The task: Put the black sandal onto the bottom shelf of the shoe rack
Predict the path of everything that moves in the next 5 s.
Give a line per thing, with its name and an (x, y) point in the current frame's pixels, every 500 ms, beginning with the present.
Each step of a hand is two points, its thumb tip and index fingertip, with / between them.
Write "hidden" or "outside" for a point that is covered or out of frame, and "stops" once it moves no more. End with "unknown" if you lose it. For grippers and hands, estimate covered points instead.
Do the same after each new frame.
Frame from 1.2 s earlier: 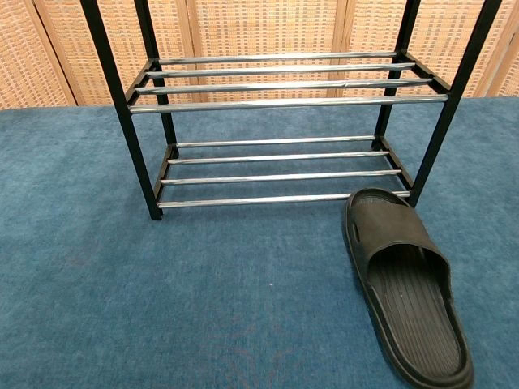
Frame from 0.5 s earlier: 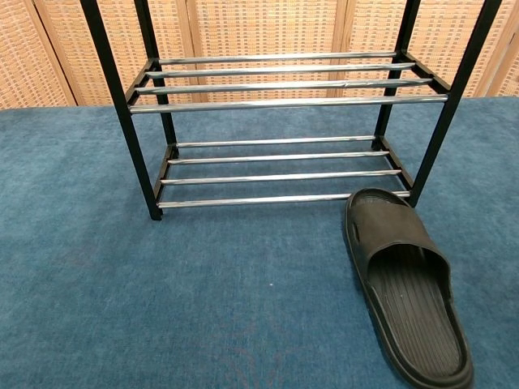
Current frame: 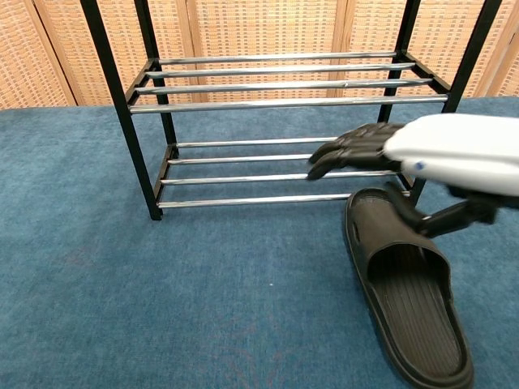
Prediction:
black sandal: (405, 286) (405, 286) (425, 289) (482, 292) (493, 293) (493, 293) (493, 293) (494, 291) (495, 287) (493, 282) (455, 276)
white five-fingered robot hand: (387, 186)/(309, 177) (341, 201)/(308, 219) (390, 213)/(377, 234) (498, 220)/(489, 240) (475, 251)/(423, 186) (465, 307)/(379, 218) (484, 335)/(388, 245) (501, 339)/(407, 250) (504, 338)/(413, 253) (501, 333)/(412, 253) (473, 323)/(379, 252)

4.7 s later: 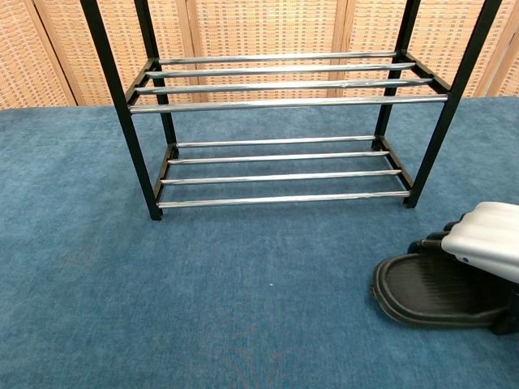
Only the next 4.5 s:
black sandal: (487, 279) (435, 274) (365, 267) (332, 213) (314, 171) (303, 157) (299, 161) (291, 170) (288, 173) (288, 173)
white five-fingered robot hand: (494, 330)/(409, 253) (460, 318)/(359, 251) (405, 289)/(291, 278) (369, 231)/(273, 232) (346, 190)/(262, 193) (333, 178)/(252, 179) (328, 182)/(249, 182) (324, 190)/(243, 191) (366, 203)/(275, 173) (469, 191)/(417, 133)

